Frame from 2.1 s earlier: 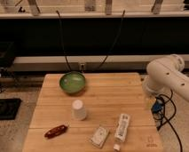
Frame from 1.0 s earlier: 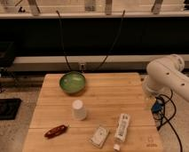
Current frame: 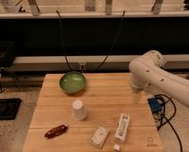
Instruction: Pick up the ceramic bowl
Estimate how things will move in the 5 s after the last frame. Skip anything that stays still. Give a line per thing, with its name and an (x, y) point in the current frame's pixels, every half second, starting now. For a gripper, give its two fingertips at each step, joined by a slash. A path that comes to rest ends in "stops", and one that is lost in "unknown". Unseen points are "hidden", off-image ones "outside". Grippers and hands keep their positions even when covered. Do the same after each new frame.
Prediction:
robot's right gripper: (135, 105)/(129, 84) (127, 100)/(119, 81) (121, 96)/(112, 78) (115, 93)/(105, 76) (111, 91)/(100, 75) (109, 90)/(97, 75) (106, 90)/(94, 76) (104, 89)/(91, 76) (102, 89)/(89, 78) (100, 90)/(86, 79) (98, 91)/(84, 81)

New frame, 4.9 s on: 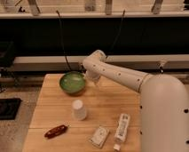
robot's right gripper: (99, 91)/(85, 81) (97, 92)/(82, 83) (94, 93)/(79, 85) (93, 93)/(78, 86) (92, 94)/(78, 87) (87, 93)/(82, 91) (85, 92)/(83, 91) (84, 91)/(82, 90) (83, 91)/(82, 90) (82, 90)/(81, 90) (82, 90)/(80, 89)

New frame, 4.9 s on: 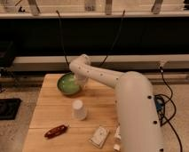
green ceramic bowl: (70, 84) (69, 84) (67, 84) (65, 85) (63, 85) (62, 85) (61, 86) (60, 86) stops
robot's right gripper: (82, 90)/(80, 89) (81, 89)/(79, 89) (80, 89)/(78, 89) (79, 90)/(75, 89) (77, 90)/(74, 89) (76, 89)/(74, 89) (75, 89)/(73, 89) (74, 89)/(72, 89) stops

